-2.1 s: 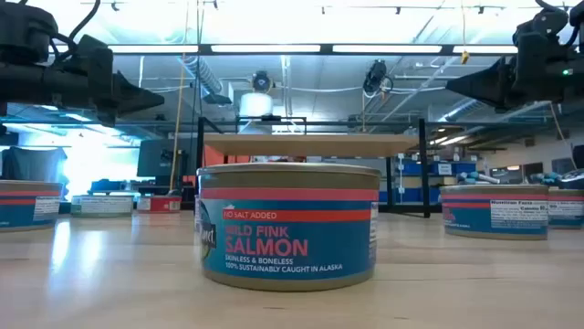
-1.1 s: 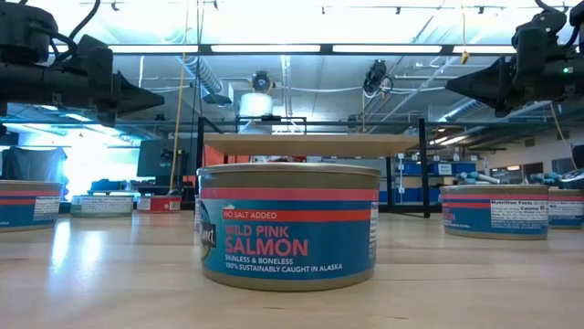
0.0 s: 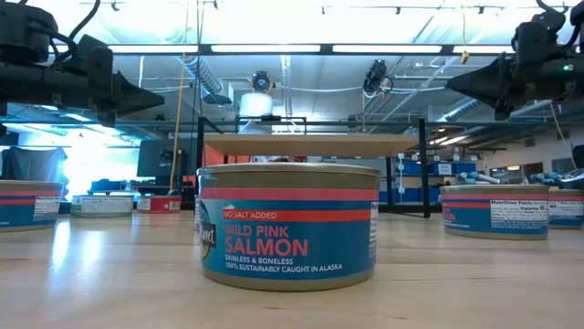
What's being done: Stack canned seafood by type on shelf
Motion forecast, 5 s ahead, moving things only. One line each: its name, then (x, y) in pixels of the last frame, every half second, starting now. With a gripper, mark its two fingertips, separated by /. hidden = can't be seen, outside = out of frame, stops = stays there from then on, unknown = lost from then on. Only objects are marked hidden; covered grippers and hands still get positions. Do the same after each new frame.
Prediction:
blue salmon can: (495, 212) (495, 212) (495, 212) (495, 212) (495, 212) (495, 212) (434, 209) (434, 209) (412, 209) (403, 209) (403, 209)
robot's right gripper: (446, 84)/(446, 85) (448, 71)/(448, 71) (443, 97)/(443, 97) (438, 114)/(438, 114) (438, 138)/(438, 138) (460, 188)/(460, 188) (394, 172)/(394, 172) (457, 173)/(456, 174) (463, 194)/(463, 194) (451, 172)/(449, 174) (436, 159)/(428, 161)

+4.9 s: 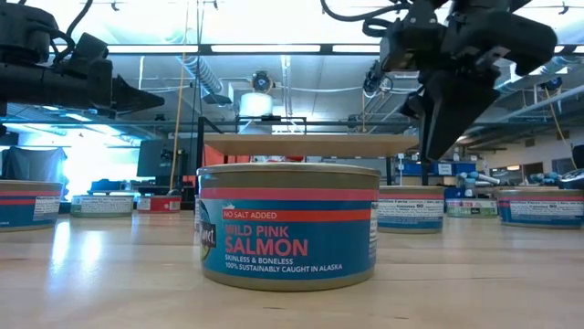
blue salmon can: (403, 209) (401, 209) (401, 209) (401, 208) (382, 185) (381, 190) (388, 189) (396, 188) (400, 209) stops
robot's right gripper: (434, 159)/(427, 162) (446, 194)/(436, 194) (439, 195)/(433, 195) (427, 191)/(426, 191) (377, 135)/(377, 135) (369, 135)/(369, 137) (387, 121)/(383, 137) (392, 146)/(383, 158) (395, 160)/(385, 164) (427, 177)/(408, 177) (423, 200)/(412, 197)

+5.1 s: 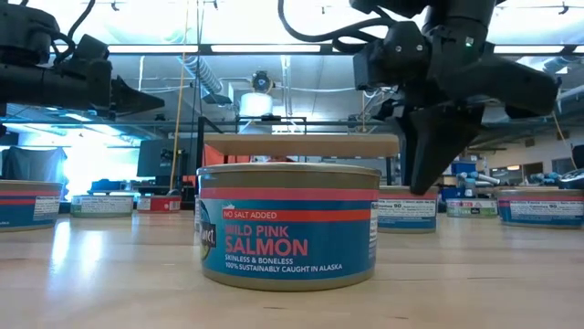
blue salmon can: (397, 209) (401, 198) (376, 184) (350, 170) (343, 165) (356, 183) (360, 187) (366, 190) (377, 191) (383, 191) (382, 191)
robot's right gripper: (421, 200)/(413, 197) (414, 172)/(413, 172) (377, 148)/(377, 148) (346, 117)/(346, 117) (339, 119)/(339, 119) (348, 142)/(348, 143) (349, 157)/(350, 160) (360, 139)/(362, 146) (354, 121)/(355, 130) (354, 119)/(355, 127) (377, 135)/(376, 140)

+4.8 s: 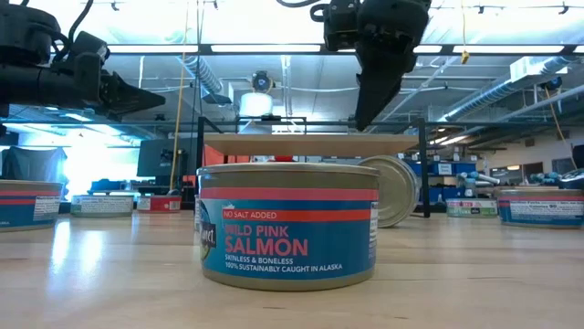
blue salmon can: (383, 191) (381, 191) (382, 191) (386, 175) (335, 90) (312, 106) (308, 118) (307, 123) (307, 125) (308, 132) (308, 132)
robot's right gripper: (362, 121)/(362, 130) (373, 149)/(377, 151) (381, 178)/(381, 174) (388, 153)/(383, 152) (335, 82)/(334, 71) (311, 103)/(310, 89) (310, 120)/(309, 107) (310, 127)/(310, 114) (306, 130)/(308, 117) (313, 137)/(316, 126) (315, 123)/(318, 112)

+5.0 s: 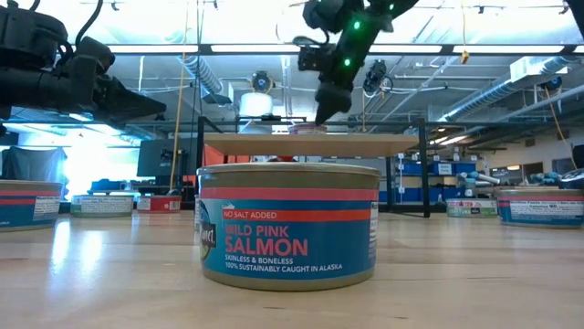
robot's left gripper: (165, 108)/(164, 108) (164, 105)/(164, 105) (163, 107)/(163, 106) (164, 122)/(164, 122) (168, 106)/(167, 106) (165, 80)/(165, 80) (174, 81)/(173, 81) (149, 93)/(149, 93) (94, 135)/(93, 134) (68, 170)/(67, 170) (44, 167)/(44, 167)
robot's right gripper: (315, 123)/(318, 112) (306, 114)/(306, 114) (298, 110)/(299, 110) (359, 129)/(359, 129) (366, 146)/(366, 147) (361, 156)/(361, 156) stops

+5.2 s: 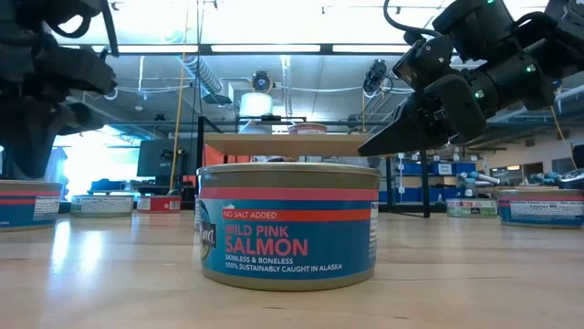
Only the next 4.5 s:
blue salmon can: (5, 206) (22, 206) (35, 207) stops
pale-label tuna can: (230, 212) (230, 212) (230, 212) (230, 212) (230, 212) (230, 212) (230, 212) (233, 212) (229, 212) (222, 200)
robot's left gripper: (32, 177)/(31, 177) (55, 189)/(54, 189) (64, 170)/(63, 170) (100, 160)/(100, 159) (158, 165)/(157, 165) (202, 157)/(201, 157) (212, 177)/(200, 178) (216, 199)/(204, 203) (208, 203)/(206, 204) (214, 174)/(214, 174)

